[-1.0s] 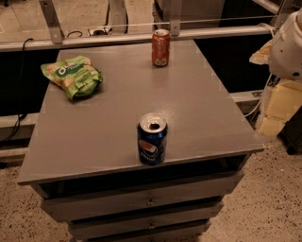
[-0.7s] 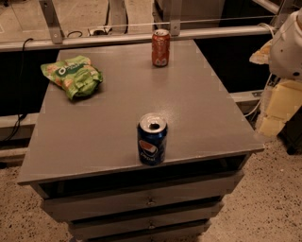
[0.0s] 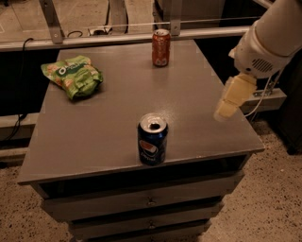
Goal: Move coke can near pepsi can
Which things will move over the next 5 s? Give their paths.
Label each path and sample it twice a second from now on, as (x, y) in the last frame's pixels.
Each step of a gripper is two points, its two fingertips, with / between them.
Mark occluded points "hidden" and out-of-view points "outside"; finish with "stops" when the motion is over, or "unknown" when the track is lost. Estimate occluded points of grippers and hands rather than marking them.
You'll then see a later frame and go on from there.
red coke can: (161, 48) (161, 48) (161, 48) (161, 48) (161, 48) (161, 48) (161, 48) (159, 48) (161, 47) (167, 58) (174, 72)
robot gripper: (219, 118)/(230, 54) (193, 96)/(210, 48) (178, 80)/(196, 42) (168, 66)/(185, 37) (159, 52)/(174, 31) (151, 51)/(163, 32) (145, 51)/(157, 33) (149, 48)/(153, 37) (152, 47)/(156, 35) (158, 59)/(163, 44) (166, 74)/(169, 56)

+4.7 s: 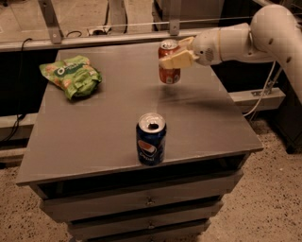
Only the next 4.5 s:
red coke can: (169, 62) (176, 76) (183, 91) (187, 104) (185, 116) (180, 123) (176, 129) stops
robot gripper: (160, 63)/(165, 47) (169, 80)/(172, 60) (178, 97)/(178, 73) (185, 113)/(182, 86) (185, 125)/(178, 96) (180, 133)/(172, 103) (176, 138)/(168, 107) (192, 149)/(165, 100) (211, 147)/(179, 90) (224, 142)/(194, 84)

